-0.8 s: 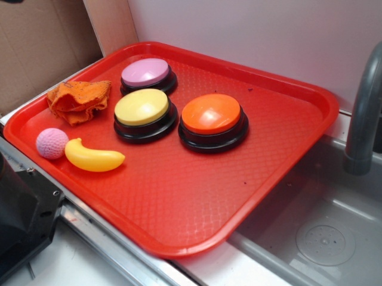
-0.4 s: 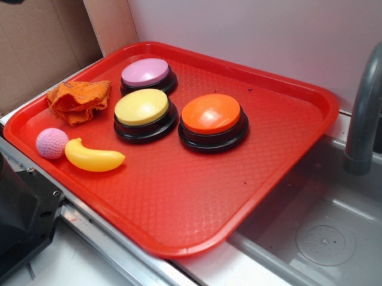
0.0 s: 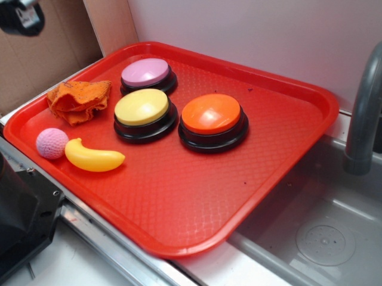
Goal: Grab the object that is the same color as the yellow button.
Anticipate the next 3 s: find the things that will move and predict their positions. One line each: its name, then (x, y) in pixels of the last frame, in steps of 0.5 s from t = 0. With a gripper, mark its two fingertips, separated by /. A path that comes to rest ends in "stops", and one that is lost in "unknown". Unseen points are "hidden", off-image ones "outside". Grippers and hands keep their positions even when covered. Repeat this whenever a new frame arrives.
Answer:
yellow toy banana: (93, 159) (93, 159) (93, 159) (92, 159) (95, 160) (95, 164) (85, 150)
robot's right gripper: outside/(34, 32) (20, 94)/(68, 91) (33, 133)/(82, 122) (53, 152)/(98, 140) (82, 162)/(124, 150) (86, 163)/(119, 153) (83, 150)/(110, 147)

